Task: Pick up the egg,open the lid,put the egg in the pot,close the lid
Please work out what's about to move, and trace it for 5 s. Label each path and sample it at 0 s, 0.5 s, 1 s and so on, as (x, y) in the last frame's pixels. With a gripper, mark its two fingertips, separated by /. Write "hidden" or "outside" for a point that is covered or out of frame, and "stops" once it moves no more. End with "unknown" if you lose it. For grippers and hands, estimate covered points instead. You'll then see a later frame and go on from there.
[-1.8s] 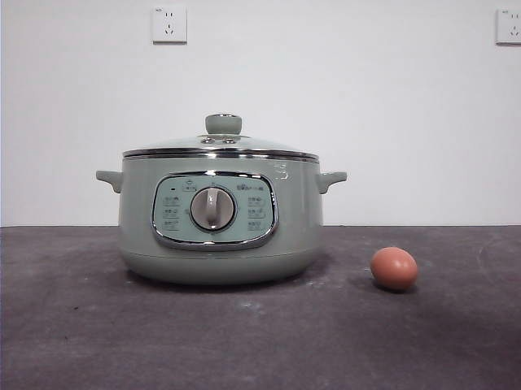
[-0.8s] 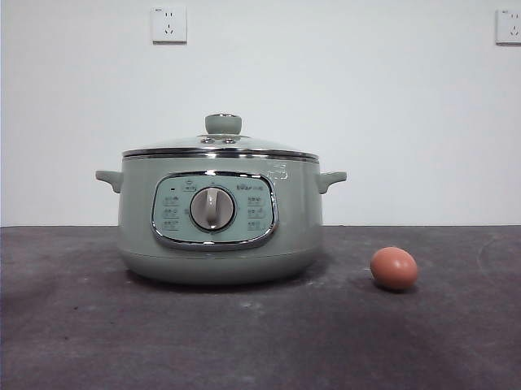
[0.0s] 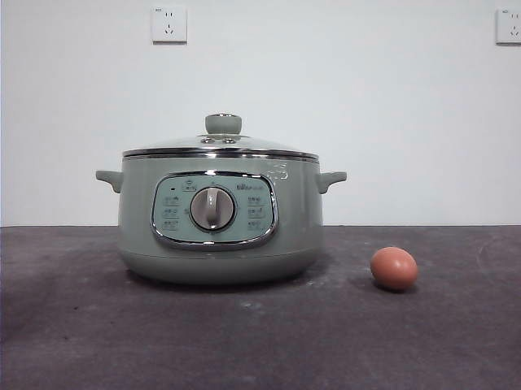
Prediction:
brown egg: (394, 269) (394, 269) (394, 269) (394, 269) (395, 269) (405, 223) (447, 99) (485, 16) (490, 11) (490, 11) (465, 11)
glass pot lid with knob: (221, 142) (221, 142) (221, 142) (221, 142) (221, 142) (221, 142) (221, 142) (221, 142) (221, 142) (221, 141) (194, 82)
left gripper: outside outside outside outside outside outside outside (177, 94)/(229, 73) (204, 131)/(250, 122) (207, 131)/(244, 127) (208, 129)/(241, 126)
right gripper: outside outside (418, 104)/(490, 120) (360, 228)/(435, 240) (363, 271)/(426, 273) (381, 231)/(427, 231) (418, 106)/(464, 115) (454, 23)/(499, 42) (459, 16)/(505, 37) (459, 16)/(505, 37) (434, 13)/(477, 35)

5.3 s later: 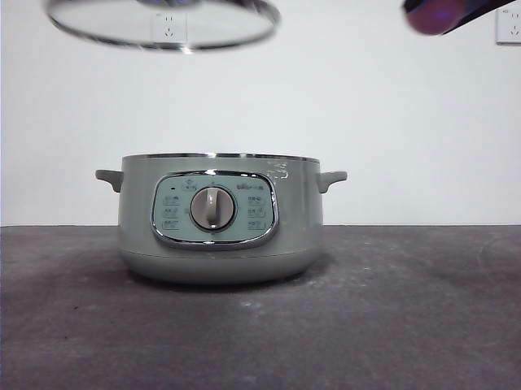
brown egg: (436, 11) (272, 87) hidden hidden hidden hidden hidden hidden hidden hidden hidden
glass pot lid with knob: (163, 14) hidden hidden hidden hidden (161, 32) (203, 106) (218, 132) (220, 140) stops
left gripper: outside outside outside outside outside outside (190, 84)/(227, 85) (206, 117)/(241, 116) (207, 129)/(242, 128) (205, 129)/(243, 127) (201, 122)/(248, 115)
right gripper: (405, 10)/(444, 33) (251, 90)/(284, 104) (219, 199)/(254, 203) (202, 213)/(254, 222) (267, 49)/(316, 54) outside outside outside outside outside outside

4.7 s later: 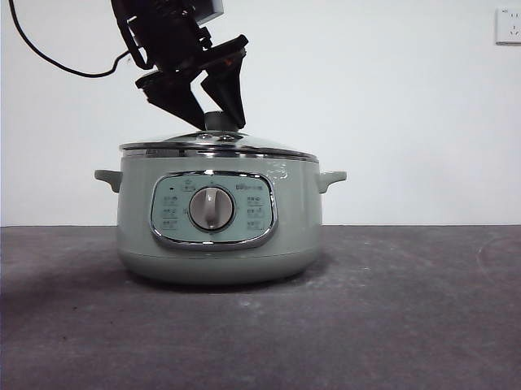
left gripper: (204, 129)/(243, 127) (199, 115)/(250, 105) (159, 15)/(210, 4) outside outside outside outside outside outside outside outside

